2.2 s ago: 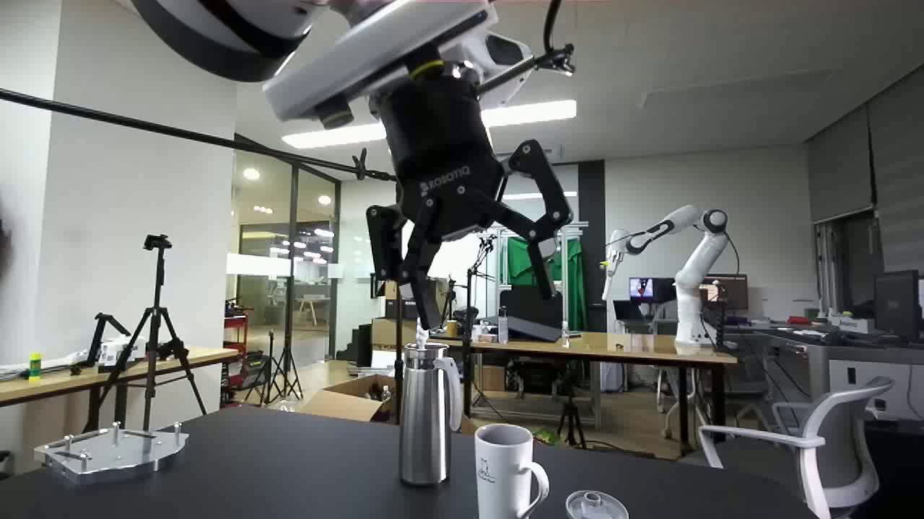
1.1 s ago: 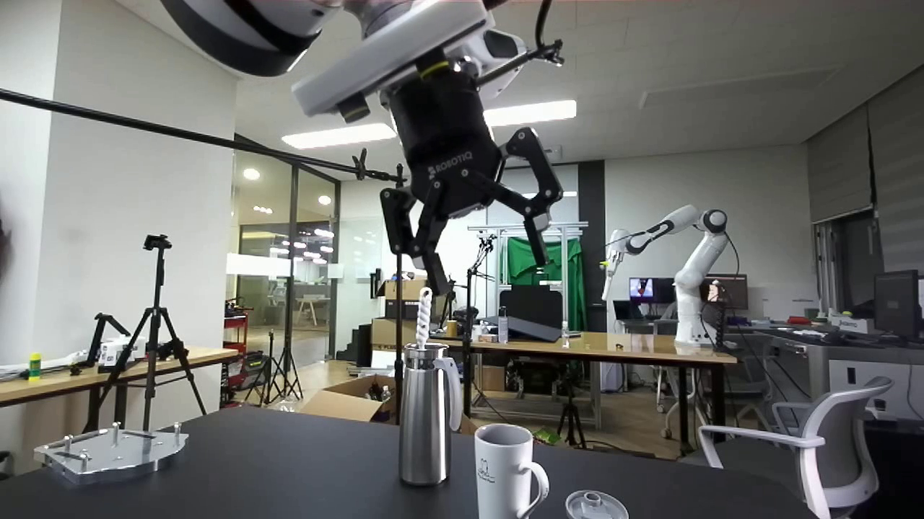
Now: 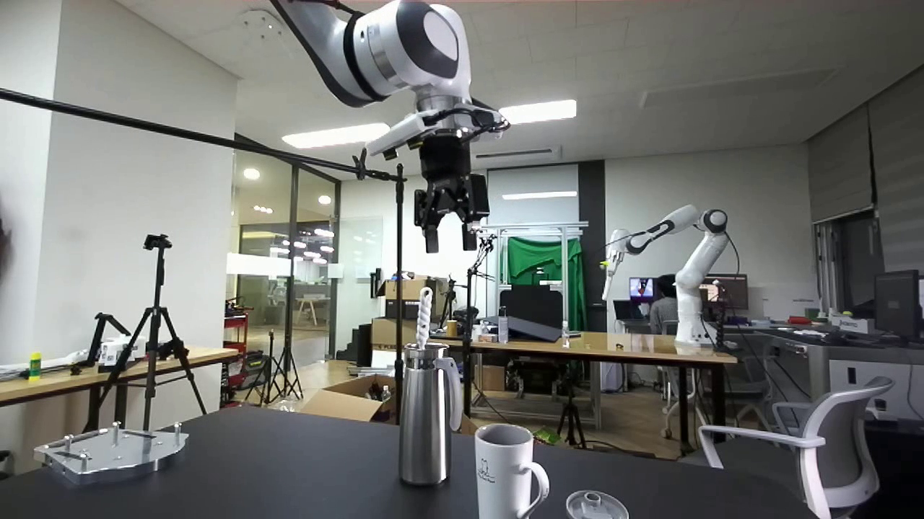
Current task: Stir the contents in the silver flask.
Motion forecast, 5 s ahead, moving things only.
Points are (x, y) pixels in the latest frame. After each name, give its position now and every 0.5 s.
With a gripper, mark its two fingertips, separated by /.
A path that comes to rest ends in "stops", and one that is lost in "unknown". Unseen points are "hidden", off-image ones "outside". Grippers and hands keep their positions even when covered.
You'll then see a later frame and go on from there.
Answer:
white twisted stirrer: (422, 375) (422, 375) (422, 375) (422, 375) (422, 375) (422, 375) (422, 375) (422, 375) (422, 376) (419, 367) (420, 342)
gripper: (470, 252)/(435, 254) (471, 255)/(435, 257) (469, 263)/(436, 264) (440, 292)/(423, 283) (439, 299)/(425, 290) (440, 311)/(427, 304) (433, 321)/(423, 315) (434, 326)/(429, 324) (428, 324)/(424, 323) (428, 315)/(423, 315) (435, 264)/(429, 265)

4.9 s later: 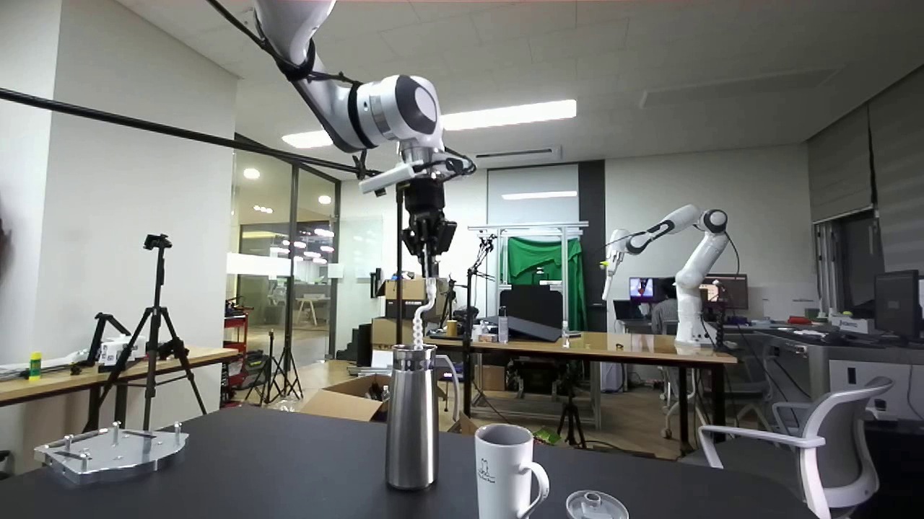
white twisted stirrer: (420, 340) (420, 346) (421, 364) (427, 337) (427, 370) (429, 331) (427, 373) (424, 334) (424, 359) (429, 356) (430, 335)
gripper: (434, 278)/(429, 279) (435, 279)/(429, 280) (434, 313)/(428, 313) (441, 266)/(435, 267) (439, 320)/(433, 320) (442, 263)/(436, 263) (436, 324)/(429, 324) (439, 266)/(433, 266) (435, 316)/(429, 316) (444, 282)/(438, 283) (442, 294)/(436, 294)

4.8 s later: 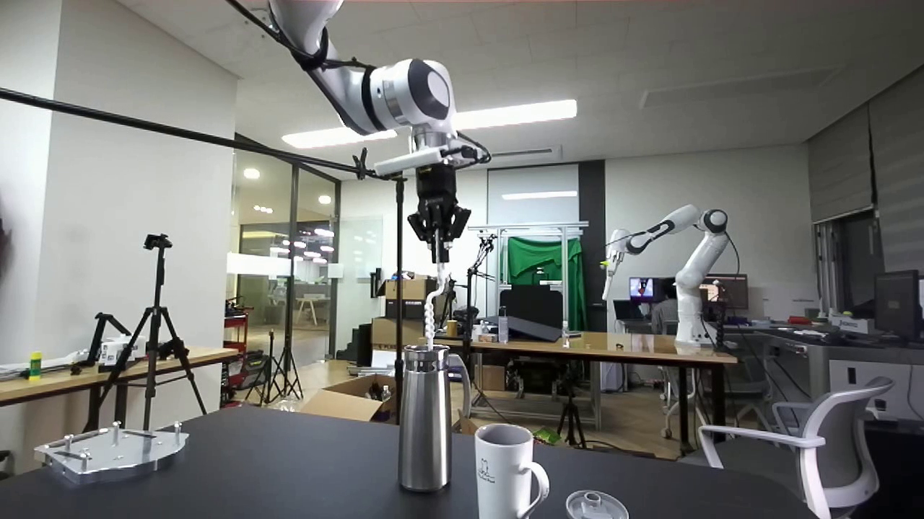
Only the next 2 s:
white twisted stirrer: (430, 327) (429, 347) (429, 336) (432, 364) (433, 381)
gripper: (445, 264)/(438, 264) (438, 323)/(431, 323) (445, 273)/(438, 273) (441, 328)/(435, 328) (458, 310)/(436, 312)

